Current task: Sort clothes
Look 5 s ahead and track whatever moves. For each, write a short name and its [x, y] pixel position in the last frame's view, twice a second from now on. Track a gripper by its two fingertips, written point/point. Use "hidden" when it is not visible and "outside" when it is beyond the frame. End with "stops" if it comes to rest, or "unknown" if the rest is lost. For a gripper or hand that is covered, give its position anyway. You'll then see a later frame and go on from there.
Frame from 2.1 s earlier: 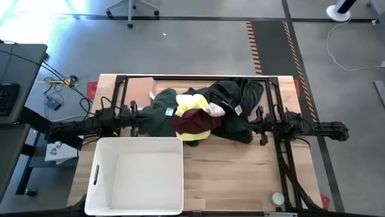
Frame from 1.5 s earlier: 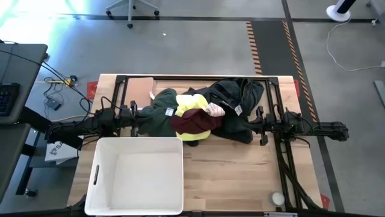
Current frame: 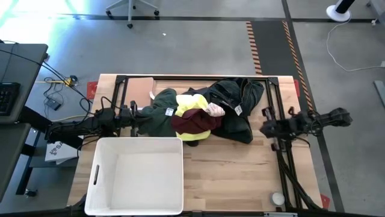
pale pink striped sock: [214, 110] [214, 110] [214, 110] [213, 110] [206, 117] [191, 134] [175, 151] [165, 162] [156, 171] [152, 177] [152, 178]
robot's left gripper: [152, 117]/[152, 117] [152, 117]/[152, 117] [152, 117]/[152, 117] [152, 115]/[152, 115] [152, 115]/[152, 115] [152, 115]/[152, 115] [149, 110]/[149, 110] stops
robot's right gripper: [258, 129]/[258, 129] [253, 99]/[253, 99] [221, 117]/[221, 117] [214, 111]/[216, 104] [212, 116]/[213, 110] [212, 104]/[212, 104] [180, 145]/[180, 145] [164, 155]/[163, 155] [168, 152]/[165, 144] [187, 141]/[184, 132] [196, 126]/[194, 118]

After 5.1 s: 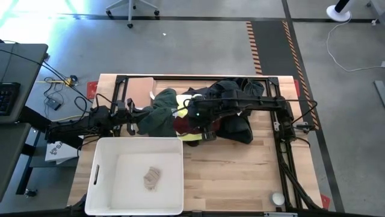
maroon cloth: [195, 122] [195, 122] [204, 135] [212, 148] [217, 155] [217, 158] stops
yellow garment: [192, 116] [192, 116] [197, 128] [202, 139] [206, 137] [204, 134] [199, 126] [189, 104] [191, 106] [191, 104] [190, 103]
dark green garment: [159, 116] [159, 116] [166, 120] [173, 123] [174, 126] [173, 126] [171, 126] stops
dark navy garment: [197, 112] [197, 112] [200, 112] [203, 112] [203, 113] [202, 112] [202, 112] [208, 117] stops
robot's right gripper: [197, 128]/[195, 120] [209, 124]/[211, 117] [185, 100]/[188, 94] [205, 134]/[205, 128] [210, 124]/[212, 116] [210, 150]/[209, 142] [198, 123]/[198, 123] [180, 75]/[180, 75] [185, 92]/[186, 89] [206, 116]/[204, 107] [217, 125]/[216, 118]

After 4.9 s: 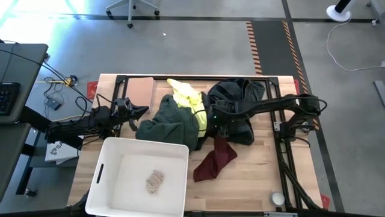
white and gray sock: hidden hidden hidden [199, 136] [204, 145] [209, 154] [212, 160] [212, 160] [212, 160] hidden hidden
maroon cloth: [216, 160] [216, 160] [216, 160] [216, 161] [216, 163] [215, 166] stops
yellow garment: [190, 103] [191, 101] [191, 100] [197, 103] [210, 115] [224, 126] [232, 133] [232, 135] [232, 136] [230, 136] [230, 133]
dark green garment: [169, 125] [170, 124] [170, 124] [171, 125] [172, 129] [173, 133] stops
dark navy garment: [208, 117] [208, 105] [208, 93] [211, 90] [215, 99] [220, 107] [222, 113] [221, 114] [220, 115] stops
robot's right gripper: [215, 126]/[215, 118] [199, 96]/[199, 95] [199, 68]/[199, 68] [238, 77]/[238, 77] [237, 99]/[237, 99] [237, 92]/[237, 92] [242, 80]/[247, 76] [224, 98]/[228, 92] [227, 107]/[230, 101] [208, 160]/[206, 153] [213, 168]/[210, 162]

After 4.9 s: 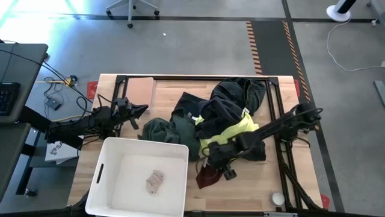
white and gray sock: hidden hidden hidden [192, 142] [163, 155] [168, 165] [167, 167] stops
robot's right gripper: [214, 171]/[211, 165] [218, 156]/[216, 151] [214, 144]/[214, 144] [192, 145]/[191, 145] [160, 157]/[160, 157] [164, 158]/[162, 151] [179, 157]/[176, 148] [209, 175]/[207, 167] [212, 164]/[212, 157] [201, 148]/[201, 142] [205, 138]/[206, 134]

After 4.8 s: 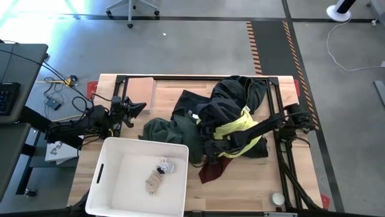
light pink cloth: hidden hidden [206, 149] hidden hidden hidden [205, 133] [196, 116] [180, 143] [173, 156] [173, 162]
yellow garment: [233, 134] [232, 134] [231, 134] [231, 133] [231, 133] [231, 134] [234, 132] [230, 133] [221, 134] [217, 135] [216, 135]
dark green garment: [174, 134] [175, 134] [176, 134] [176, 134] [176, 134] [176, 134] [179, 136] [182, 140] stops
dark navy garment: [220, 115] [222, 113] [223, 112] [223, 112] [223, 112] [223, 112] [227, 107] [226, 106] [223, 110] stops
robot's right gripper: [201, 147]/[201, 141] [228, 116]/[229, 114] [208, 135]/[209, 132] [205, 148]/[205, 145] [204, 147]/[205, 139] [202, 145]/[202, 141] [206, 137]/[206, 136] [203, 109]/[203, 108] [187, 126]/[187, 125] [171, 148]/[170, 145] [175, 152]/[172, 143]

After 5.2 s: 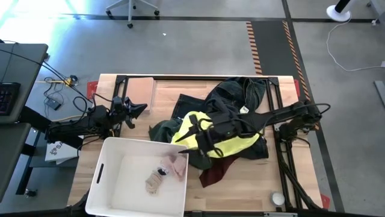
maroon cloth: [217, 167] [217, 167] [215, 163] [214, 161] [214, 161] [214, 162] [212, 166] [209, 172] [191, 163] [154, 153] [141, 159]
yellow garment: [216, 135] [216, 134] [225, 122] [229, 108] [226, 109] [227, 113] stops
dark green garment: [182, 141] [182, 141] [184, 135] [185, 131] stops
dark navy garment: [221, 112] [221, 111] [226, 101] [230, 94] stops
robot's right gripper: [179, 152]/[176, 142] [203, 154]/[201, 146] [214, 112]/[217, 106] [222, 89]/[227, 84] [217, 109]/[221, 102] [217, 160]/[217, 153] [218, 163]/[218, 157] [225, 179]/[225, 178] [202, 168]/[202, 168] [157, 152]/[157, 150] [147, 161]/[145, 157]

